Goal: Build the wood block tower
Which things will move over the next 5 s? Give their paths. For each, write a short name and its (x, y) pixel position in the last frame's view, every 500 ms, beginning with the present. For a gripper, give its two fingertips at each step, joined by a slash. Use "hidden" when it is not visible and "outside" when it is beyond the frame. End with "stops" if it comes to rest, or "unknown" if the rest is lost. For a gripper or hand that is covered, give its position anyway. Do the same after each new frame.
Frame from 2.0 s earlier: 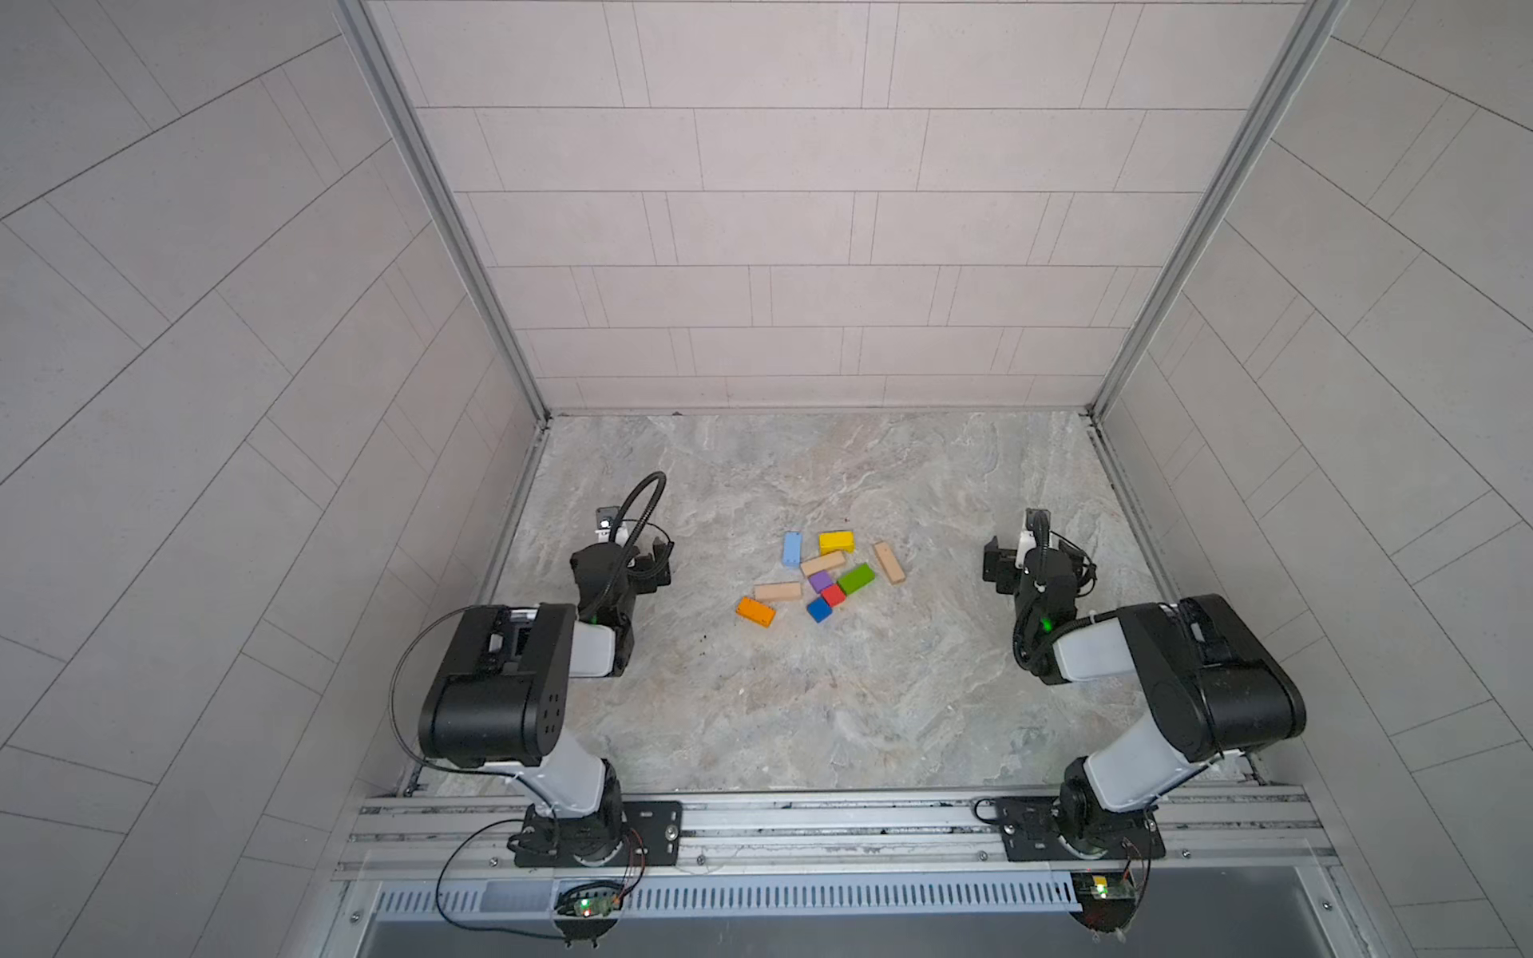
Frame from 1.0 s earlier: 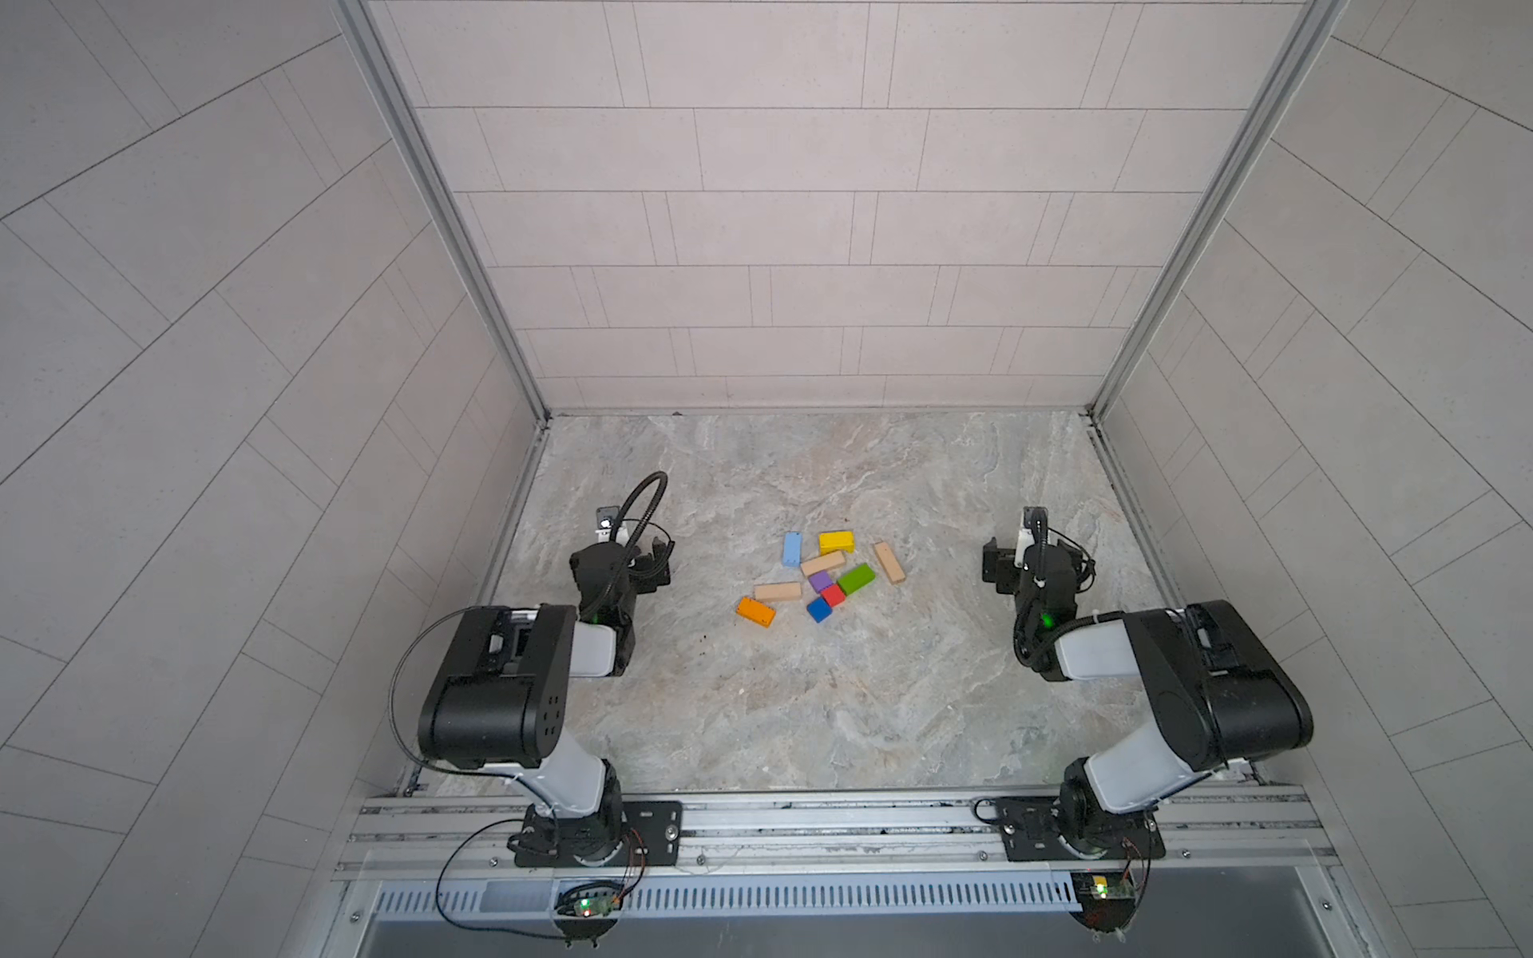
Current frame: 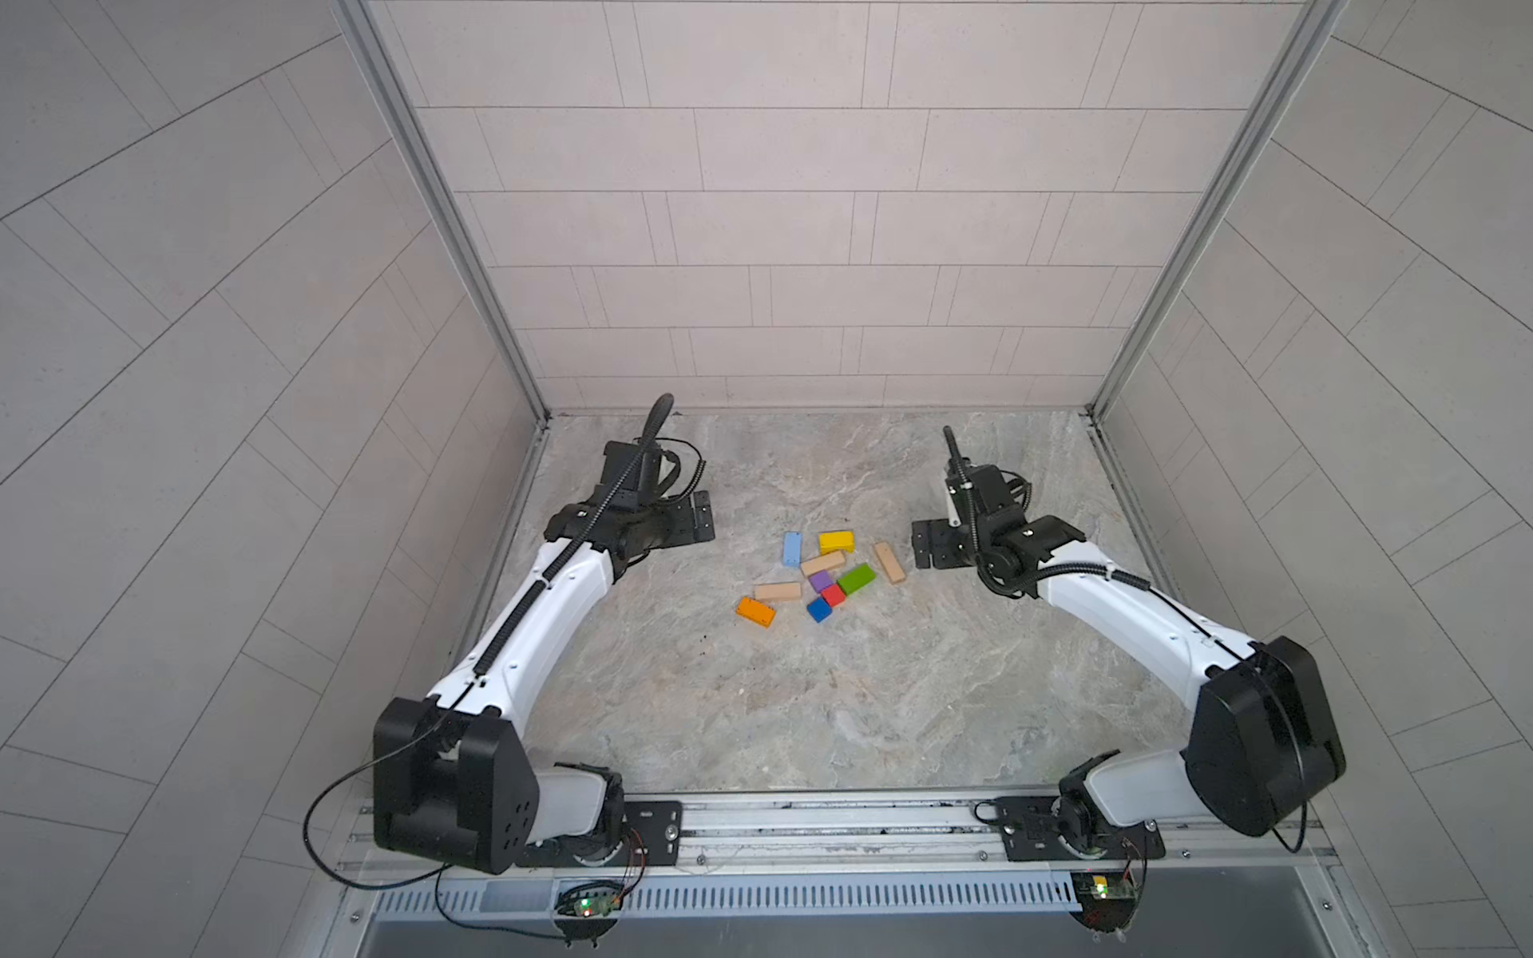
left gripper: (707, 496)/(711, 536) (756, 527)/(755, 563) stops
right gripper: (915, 525)/(917, 565) (869, 554)/(884, 588) (849, 567)/(866, 599) (844, 551)/(860, 583) (866, 553)/(878, 587) (874, 553)/(886, 585) (873, 554)/(887, 582) (894, 561)/(905, 589) (929, 566)/(937, 594) stops

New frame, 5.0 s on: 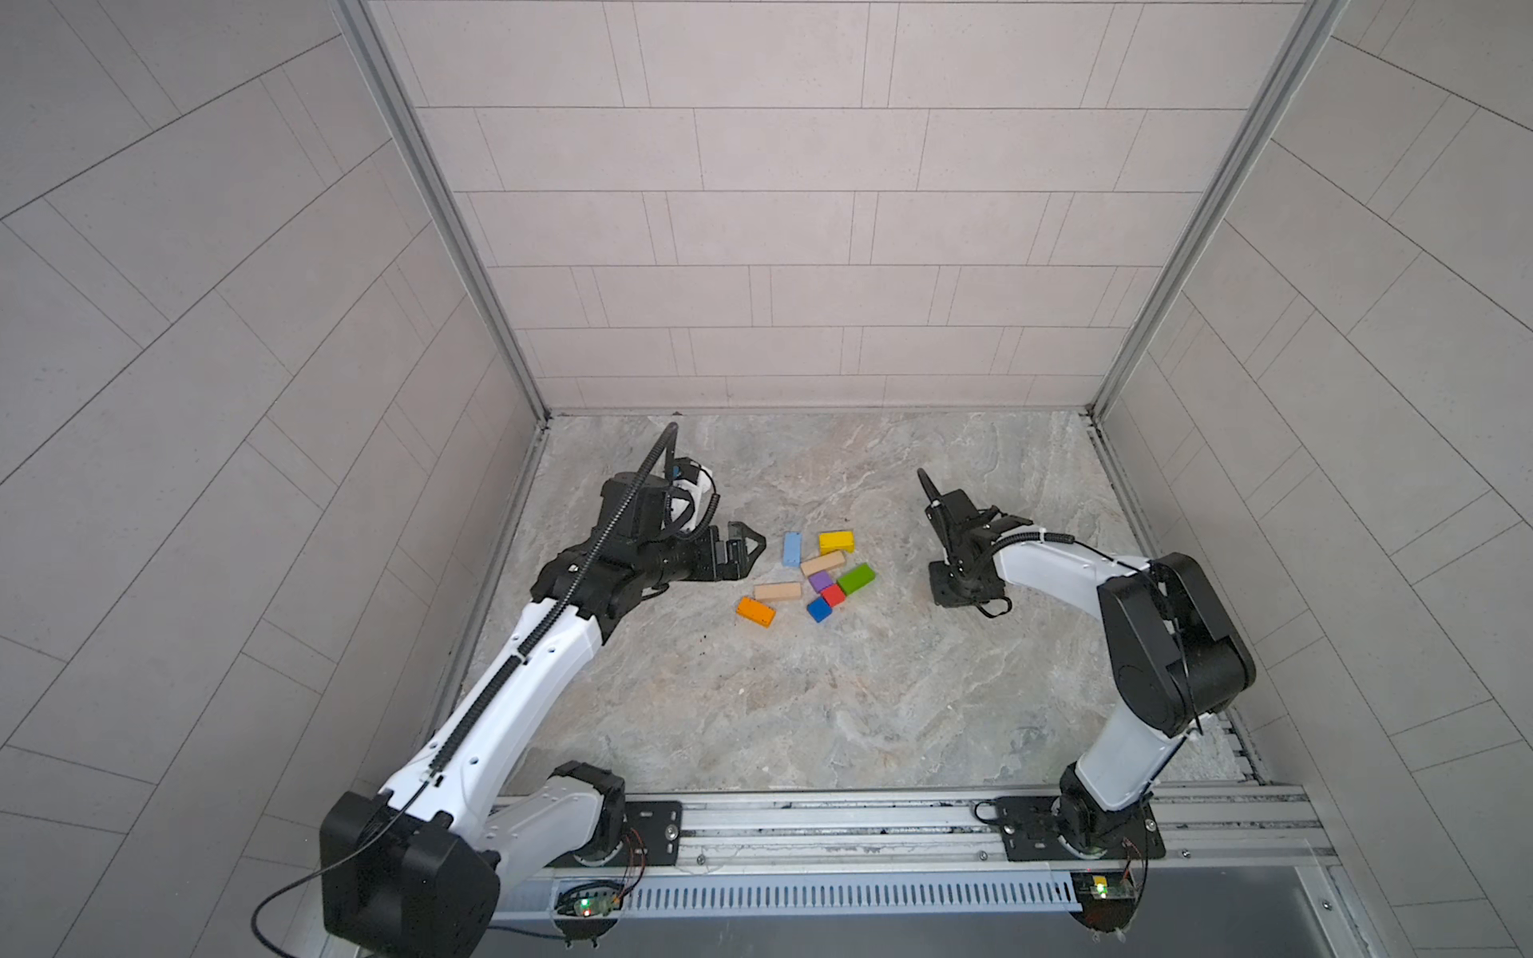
left gripper: (759, 534)/(750, 568) (759, 534)/(750, 568) (759, 534)/(750, 568) (759, 535)/(750, 570) (759, 536)/(750, 572) (748, 556)/(738, 590) (739, 574)/(730, 609) stops
right gripper: (932, 572)/(939, 601) (932, 570)/(939, 604) (932, 570)/(939, 604) (895, 569)/(907, 602) (858, 568)/(876, 601) (804, 579)/(827, 605) (774, 586)/(800, 606) stops

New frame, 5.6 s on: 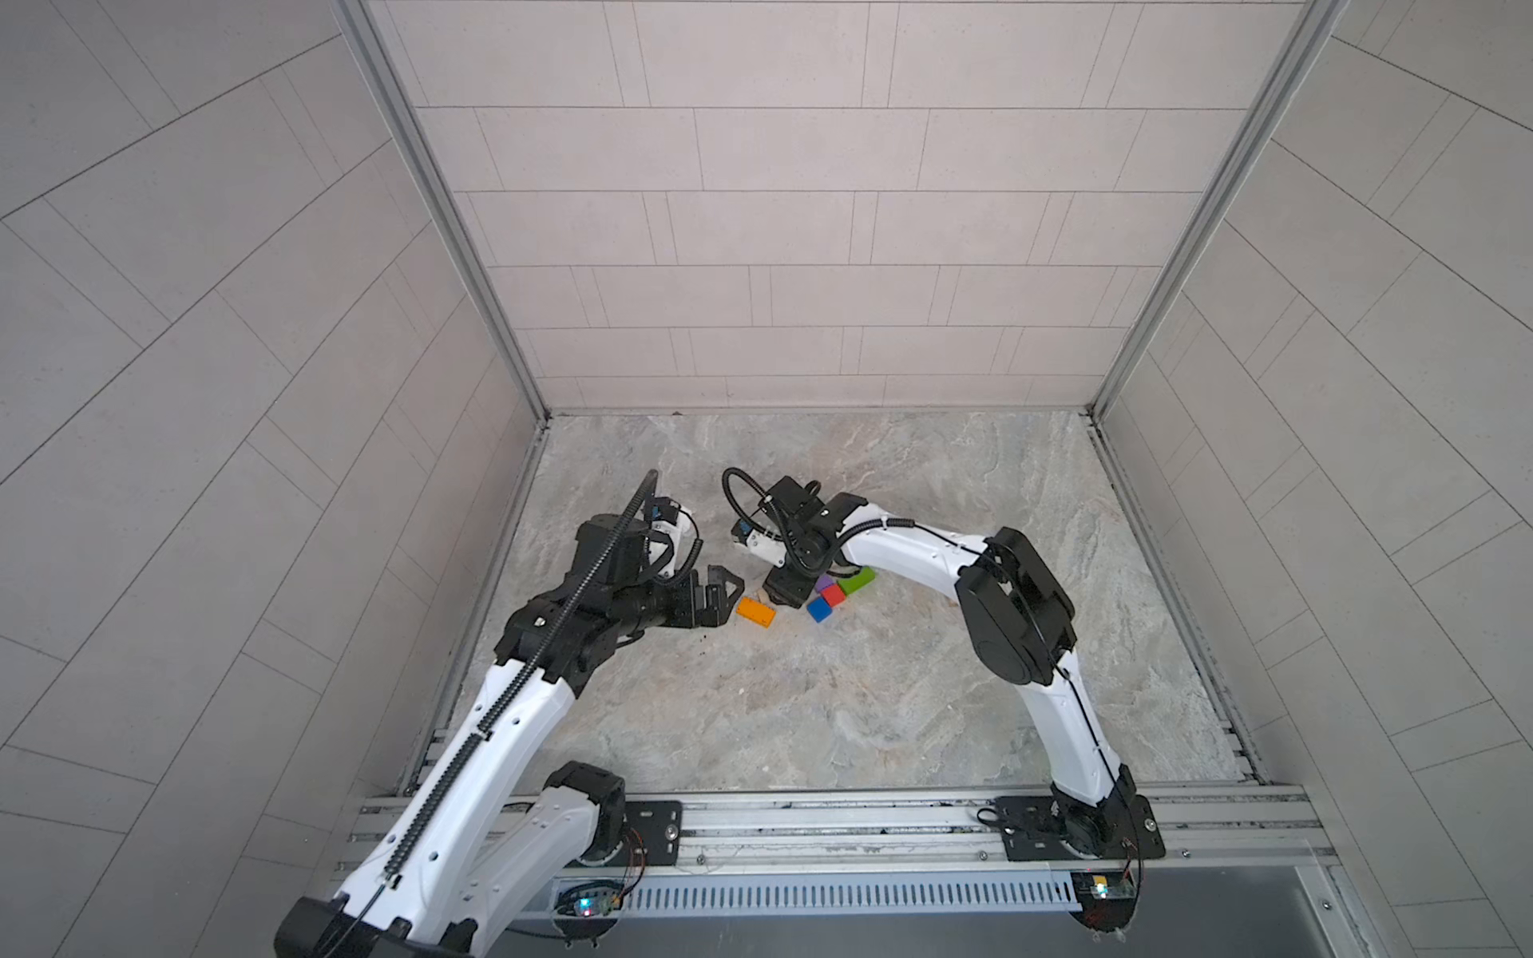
left gripper: (738, 577)/(728, 613) (738, 577)/(728, 613) (738, 577)/(728, 613) (738, 577)/(728, 613) (738, 577)/(728, 613) (735, 575)/(727, 611) (736, 568)/(732, 604) (759, 561)/(756, 598) (795, 563)/(790, 601) stops
right gripper: (764, 587)/(790, 606) (776, 592)/(801, 611) (775, 590)/(801, 609) (770, 587)/(795, 605) (774, 593)/(794, 610) (779, 595)/(797, 612) (804, 582)/(821, 602) (856, 560)/(871, 586) (908, 560)/(915, 592) (911, 571)/(918, 602) (909, 575)/(916, 606)

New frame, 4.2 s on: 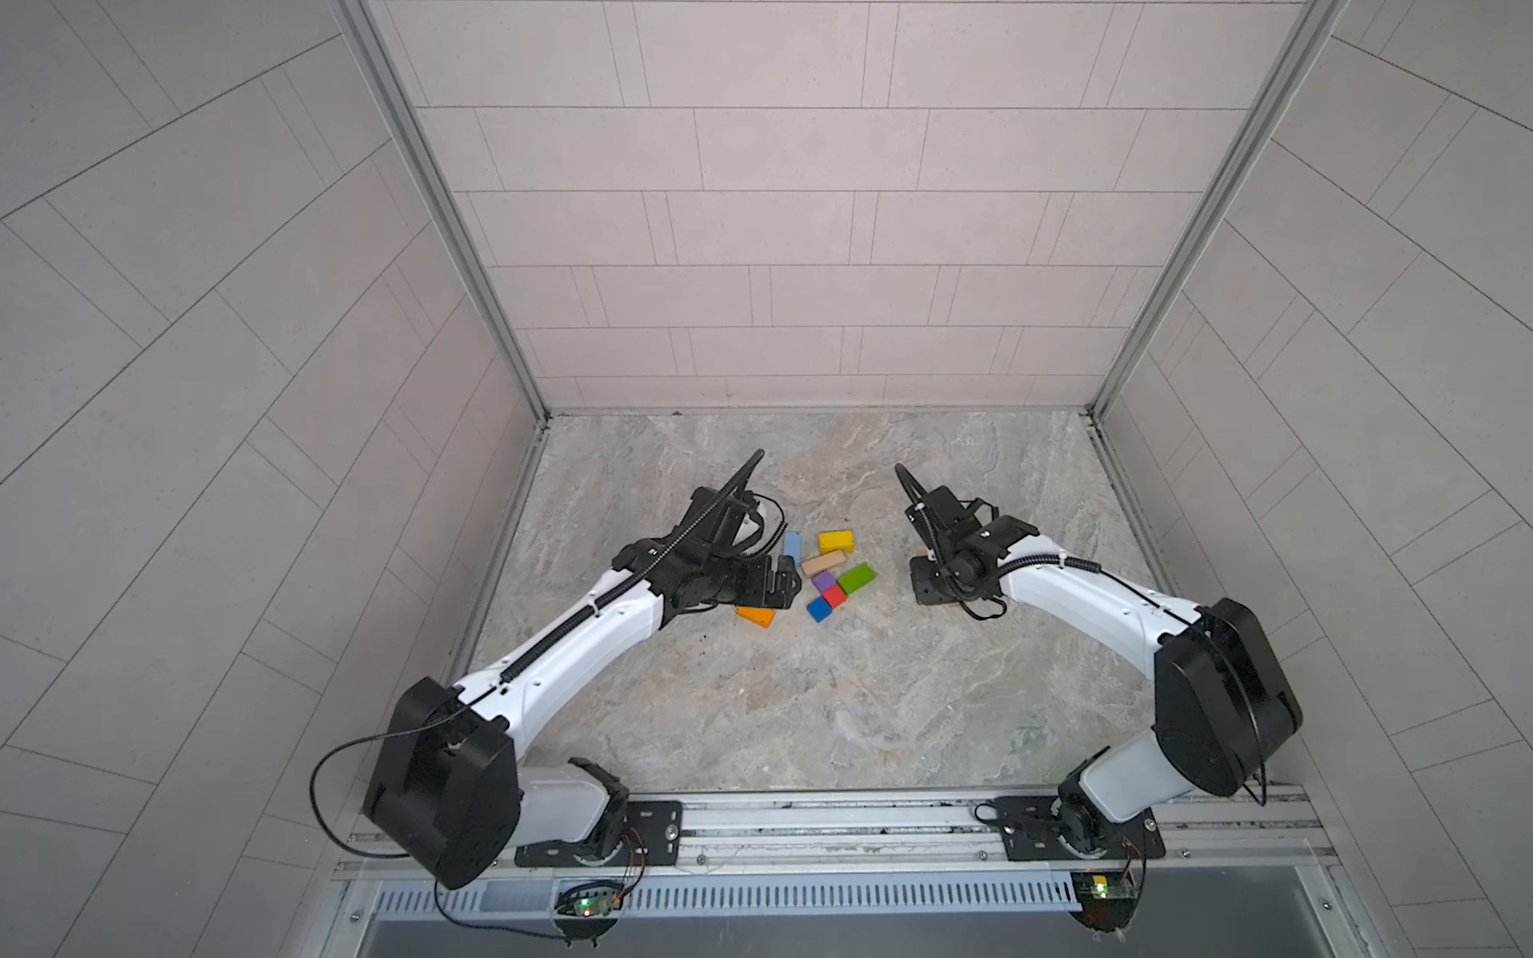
left gripper: (795, 565)/(790, 601) (790, 570)/(786, 611) (792, 572)/(788, 611) (793, 572)/(788, 613) (795, 572)/(790, 613) (837, 571)/(833, 612) (885, 570)/(882, 610) (909, 572)/(906, 608) (927, 571)/(925, 605) stops
right gripper: (913, 568)/(920, 599) (910, 572)/(917, 604) (908, 576)/(915, 608) (910, 579)/(917, 612) (910, 578)/(917, 613) (934, 555)/(938, 592) (961, 533)/(961, 571) (968, 541)/(967, 578) stops

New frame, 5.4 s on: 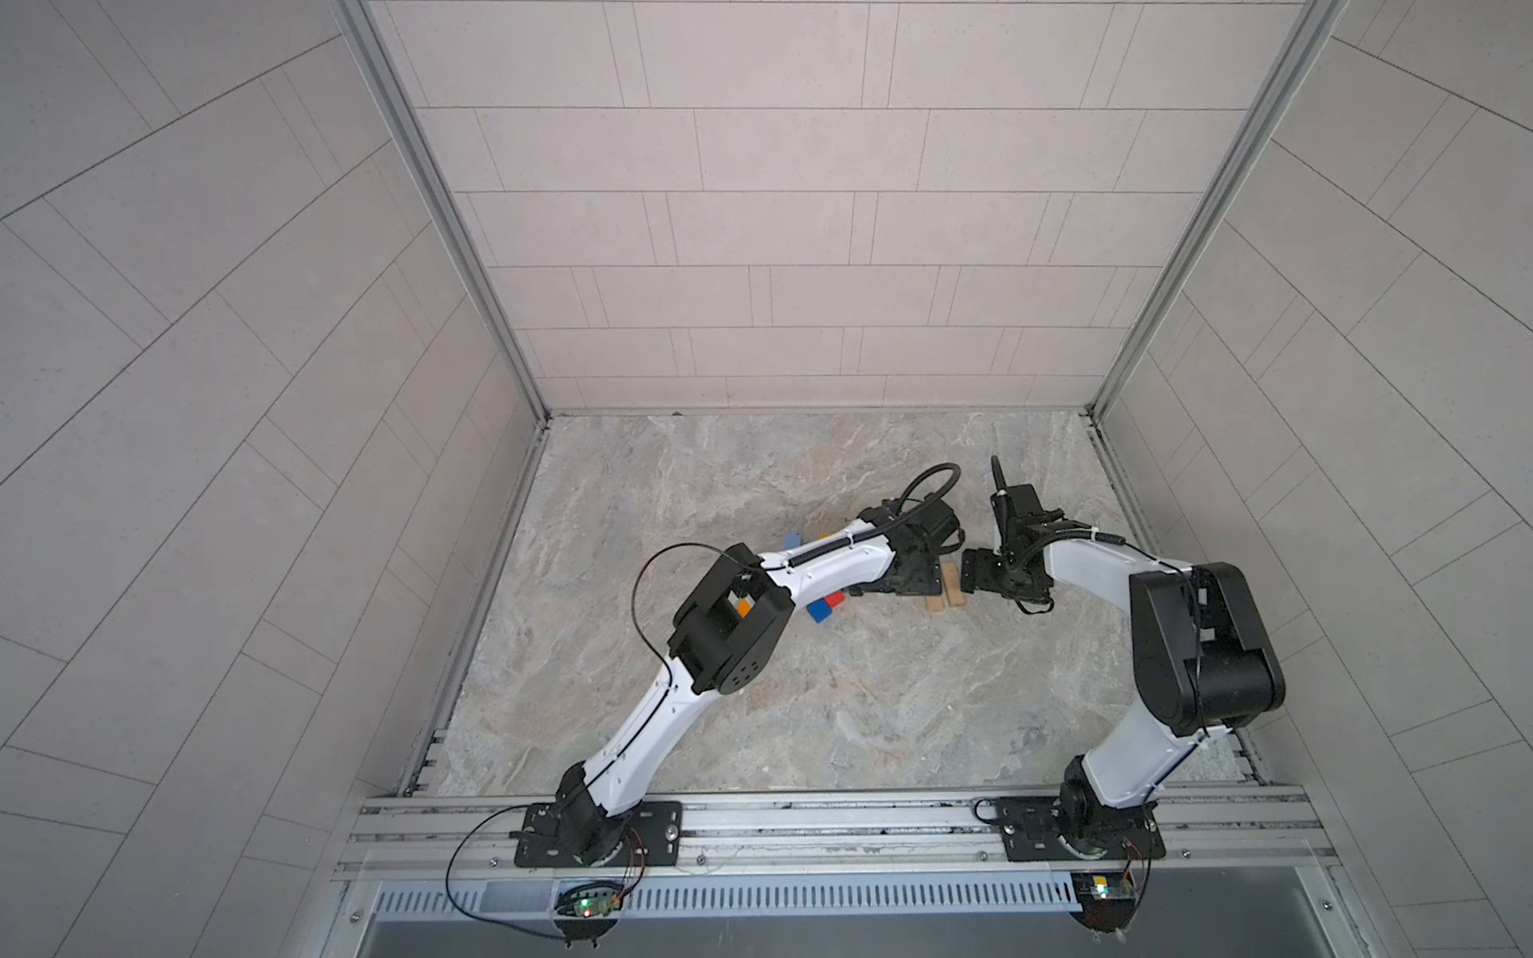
left gripper: (939, 563)/(937, 594) (941, 561)/(938, 592) (941, 560)/(939, 592) (936, 558)/(933, 590) (904, 547)/(902, 585) (862, 554)/(857, 597) (858, 560)/(852, 603) (854, 567)/(848, 608) stops
right gripper: (965, 553)/(963, 589) (962, 553)/(961, 589) (961, 552)/(959, 588) (962, 551)/(960, 587) (967, 556)/(965, 595) (950, 578)/(950, 621) (943, 582)/(944, 624) stops

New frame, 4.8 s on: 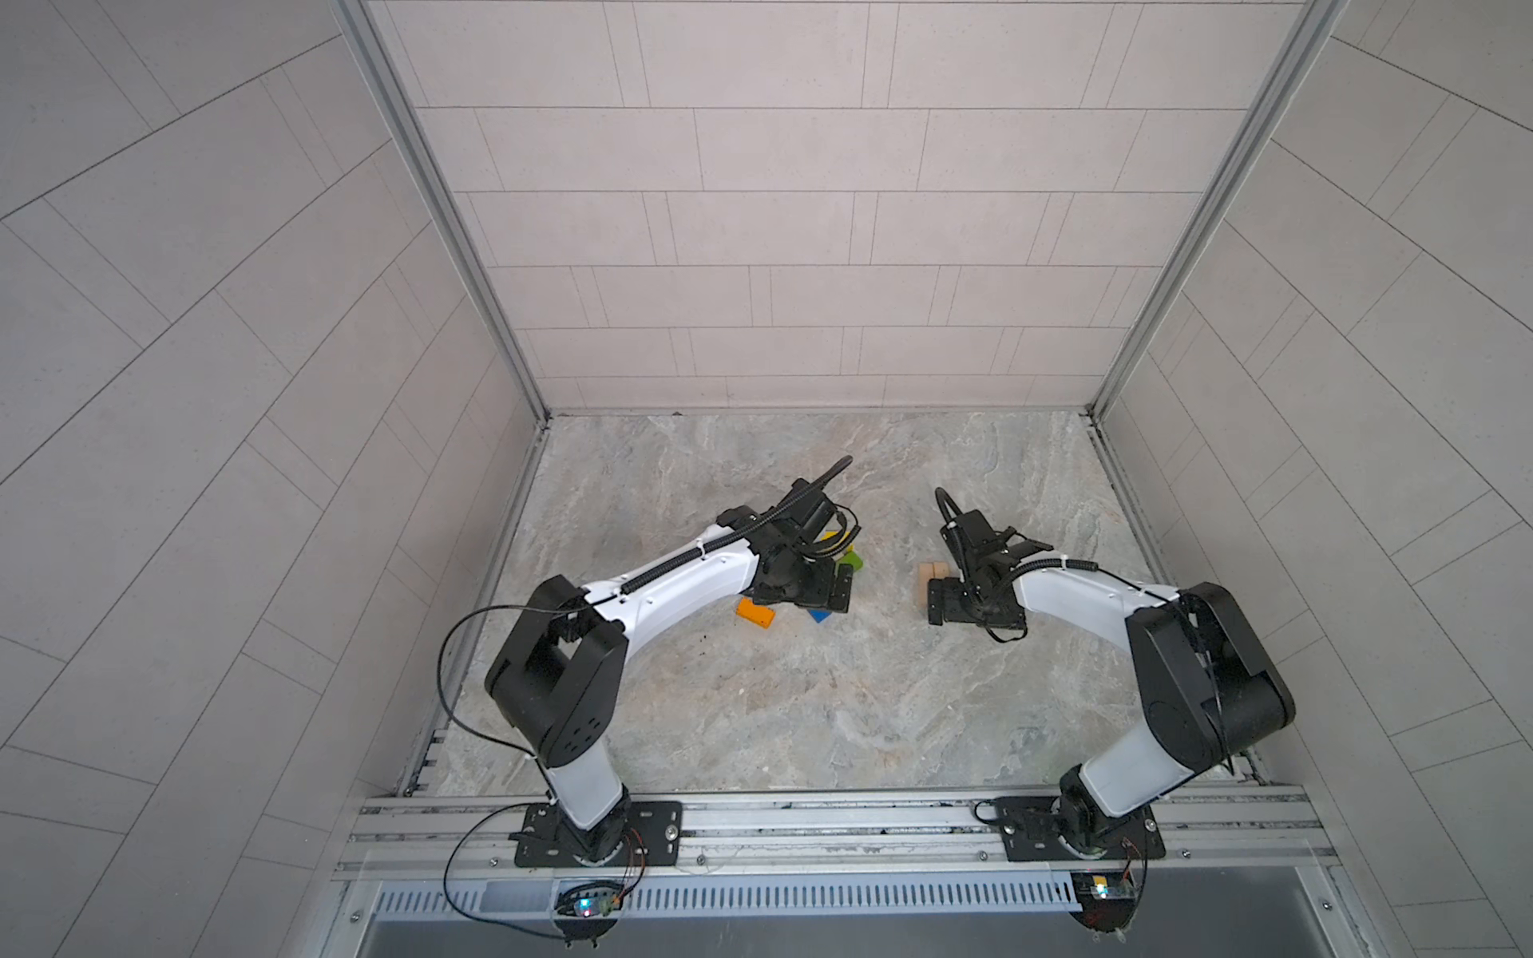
left gripper: (853, 570)/(846, 611) (830, 555)/(824, 598) (788, 536)/(784, 579) (759, 548)/(756, 590) (746, 552)/(744, 593) stops
right gripper: (929, 582)/(932, 623) (923, 565)/(925, 605) (881, 548)/(889, 587) (822, 554)/(836, 589) (790, 553)/(809, 585) stops

